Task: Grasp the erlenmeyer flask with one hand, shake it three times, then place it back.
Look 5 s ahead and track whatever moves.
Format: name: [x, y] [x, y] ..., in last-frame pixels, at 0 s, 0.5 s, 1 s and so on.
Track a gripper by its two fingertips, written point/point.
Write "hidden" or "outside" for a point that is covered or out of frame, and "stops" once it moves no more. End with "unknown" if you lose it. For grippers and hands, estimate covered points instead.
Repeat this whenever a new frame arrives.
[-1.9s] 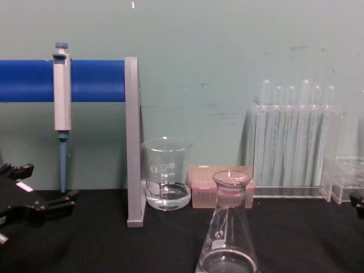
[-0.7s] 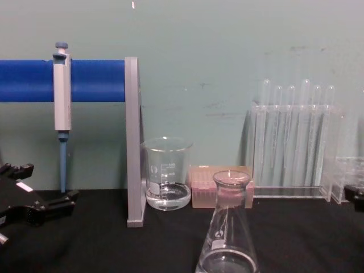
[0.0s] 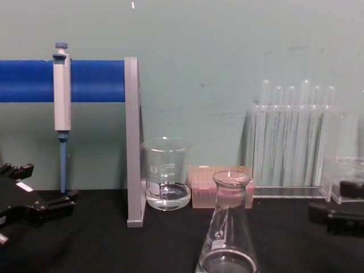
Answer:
glass erlenmeyer flask: [229, 235] [229, 235] [229, 235] [229, 235] [229, 235] [229, 235] [229, 235] [229, 235] [230, 235] [243, 199] [254, 166]
robot's right gripper: [314, 208]/[346, 185] [270, 219]/[300, 195] [241, 214]/[272, 190] [221, 211]/[252, 187] [205, 209]/[237, 185] [196, 209]/[228, 185] [197, 209]/[228, 185] [203, 203]/[222, 189] [207, 201]/[221, 190] [222, 159]/[237, 151] [236, 122]/[252, 115]

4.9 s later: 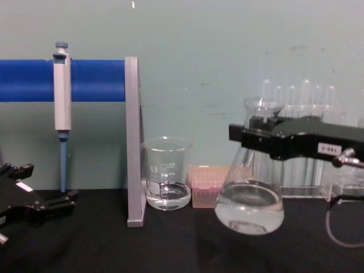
glass erlenmeyer flask: [253, 170] [259, 150] [257, 156] [255, 161] [247, 167] [224, 179] [196, 196] [180, 211] [183, 210] [202, 188] [244, 163]
robot's right gripper: [234, 128]/[250, 121] [241, 107]/[257, 101] [240, 114]/[256, 108] [237, 118]/[254, 112] [230, 123]/[247, 116] [202, 133]/[219, 124] [168, 146]/[184, 134] [146, 166]/[160, 149] [146, 169]/[160, 152] [176, 138]/[193, 128] [224, 120]/[243, 114]

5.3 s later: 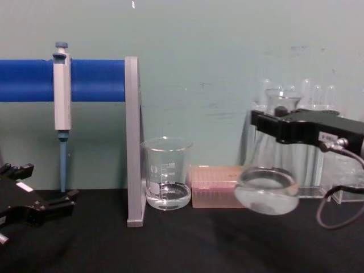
glass erlenmeyer flask: [271, 155] [308, 152] [313, 154] [284, 157] [246, 168] [217, 180] [201, 191] [199, 193] [217, 175] [246, 159] [275, 154]
robot's right gripper: [256, 115]/[275, 111] [294, 113]/[316, 111] [302, 115]/[323, 113] [273, 117]/[293, 113] [226, 124]/[244, 117] [192, 131]/[208, 121] [174, 139]/[189, 126] [171, 143]/[186, 129] [194, 128]/[211, 119] [226, 116]/[244, 110] [261, 112]/[280, 108]

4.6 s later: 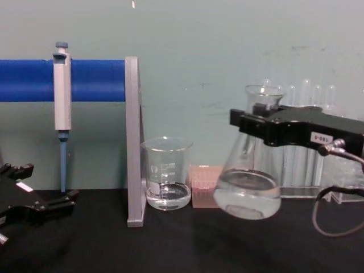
glass erlenmeyer flask: [253, 156] [280, 153] [304, 151] [309, 153] [298, 156] [272, 162] [250, 173] [237, 185] [231, 199] [225, 217] [224, 227]
robot's right gripper: [234, 114]/[253, 108] [268, 111]/[288, 108] [293, 113]/[314, 111] [298, 114]/[320, 112] [287, 117]/[307, 114] [258, 121]/[277, 117] [229, 131]/[246, 124] [215, 139]/[231, 130] [209, 157]/[224, 147] [202, 178]/[217, 167] [200, 189]/[215, 178]

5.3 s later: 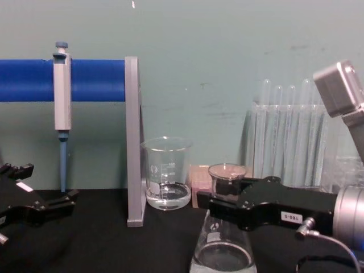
robot's right gripper: [201, 194]/[215, 183] [202, 201]/[217, 190] [203, 202]/[218, 191] [198, 206]/[222, 188] [194, 210]/[227, 185] [209, 212]/[240, 186] [244, 213]/[272, 184] [269, 192]/[296, 165] [280, 136]/[320, 127] [282, 154]/[325, 148] [279, 177]/[322, 171]

